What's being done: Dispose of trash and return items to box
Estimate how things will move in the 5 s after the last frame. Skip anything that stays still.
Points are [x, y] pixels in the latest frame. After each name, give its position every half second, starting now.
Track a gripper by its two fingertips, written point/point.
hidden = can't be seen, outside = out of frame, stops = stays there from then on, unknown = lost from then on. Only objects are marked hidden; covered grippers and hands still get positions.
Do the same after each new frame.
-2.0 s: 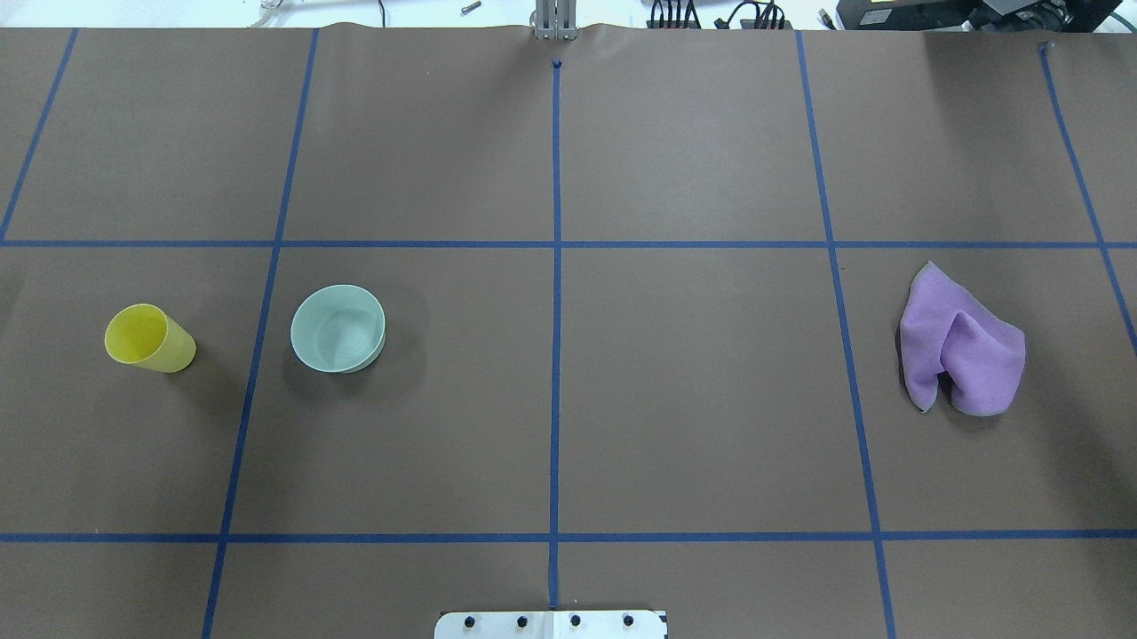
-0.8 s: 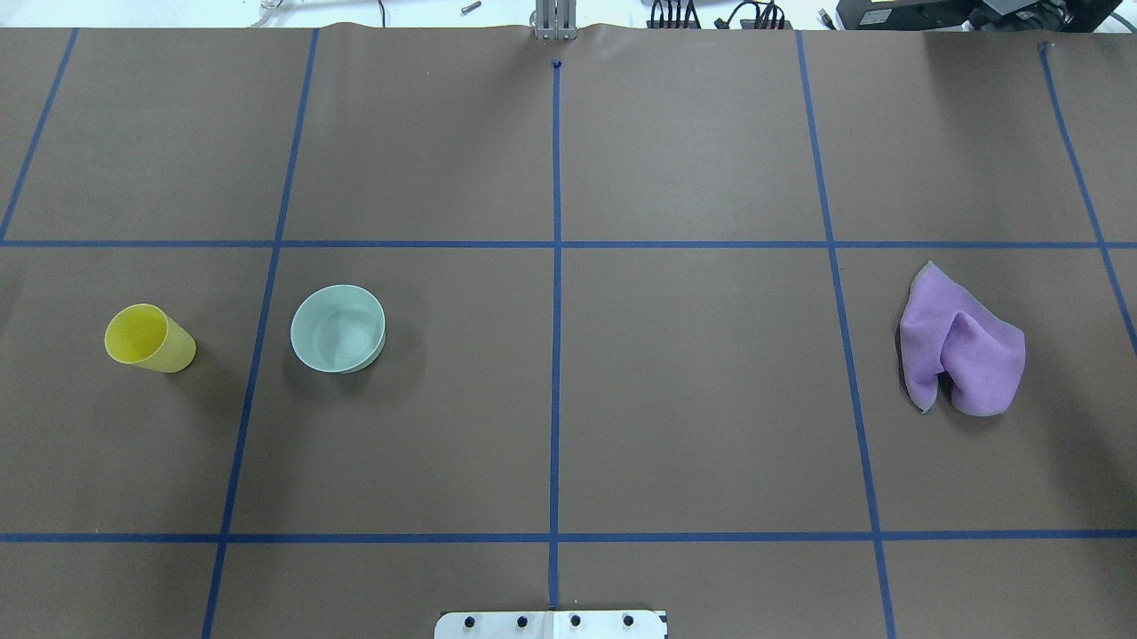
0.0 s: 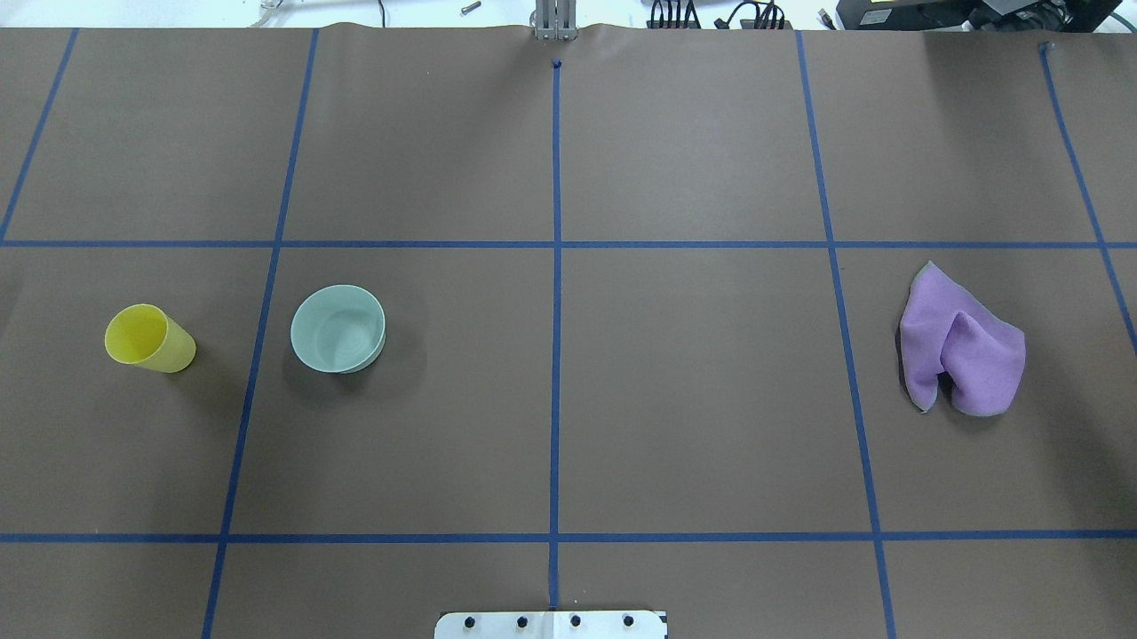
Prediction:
pale green bowl: [338, 328] [338, 328] [338, 328] [338, 328] [338, 328] [347, 327] [357, 325] [357, 325] [356, 323] [337, 305] [298, 279]
robot's left gripper: outside outside/[55, 229] [188, 305]/[259, 277] [251, 323]/[316, 295] [276, 335]/[334, 311] [305, 332]/[320, 325] [301, 337]/[301, 337] [287, 346]/[327, 329] [293, 345]/[331, 329] [319, 337]/[321, 337] [208, 295]/[210, 294]

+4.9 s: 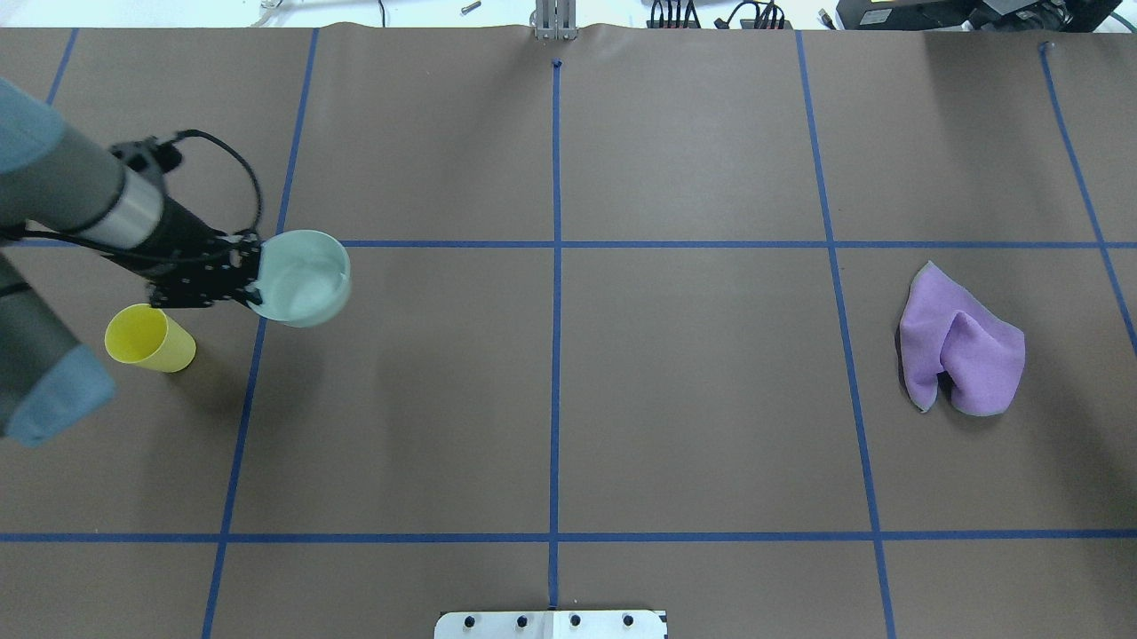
purple cloth: [959, 343] [959, 343] [959, 343] [959, 343] [959, 343] [959, 343] [959, 343] [956, 344] [987, 327] [1071, 286] hidden
robot's left gripper: [256, 304]/[258, 303] outside outside outside outside outside outside outside outside outside/[63, 252] [76, 326]/[138, 313]
robot's right gripper: outside outside [1119, 268]/outside [1074, 281]/outside [1022, 299]/[1085, 289] [945, 317]/[1003, 315] [928, 334]/[986, 332] [937, 339]/[958, 338] [976, 317]/[978, 318] [1106, 262]/[1108, 262] outside

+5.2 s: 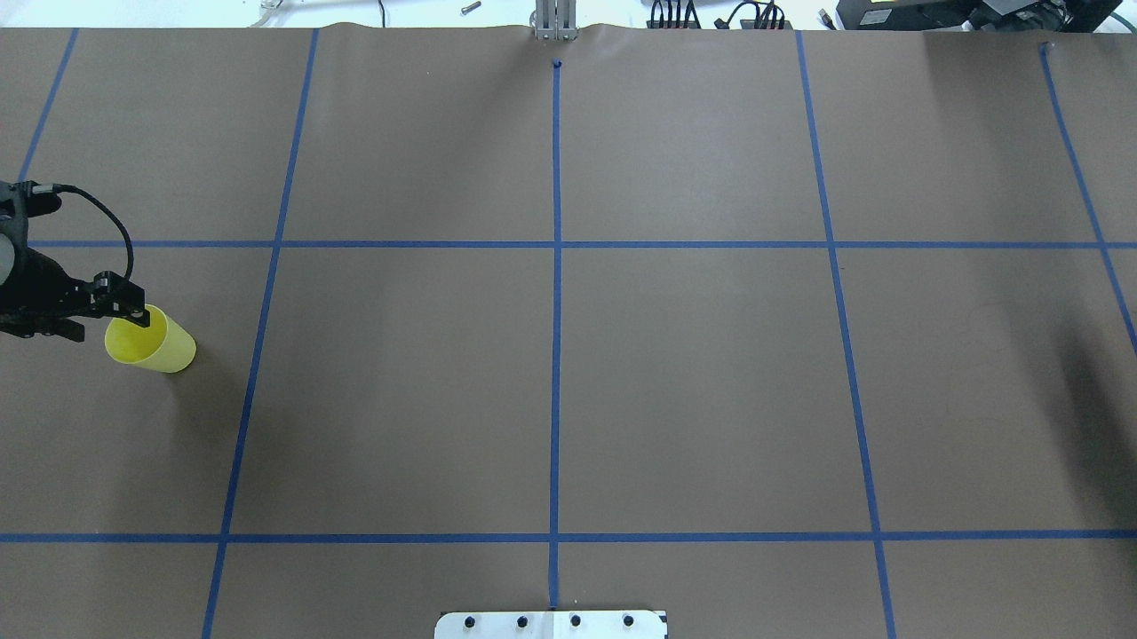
yellow cup: [149, 339] [149, 339] [151, 332] [96, 297] [35, 264] hidden hidden hidden hidden hidden hidden
robot's left gripper: [86, 336]/[148, 324] [106, 347]/[143, 341] [131, 347]/[133, 347] [72, 301]/[74, 300] outside outside outside outside outside outside outside

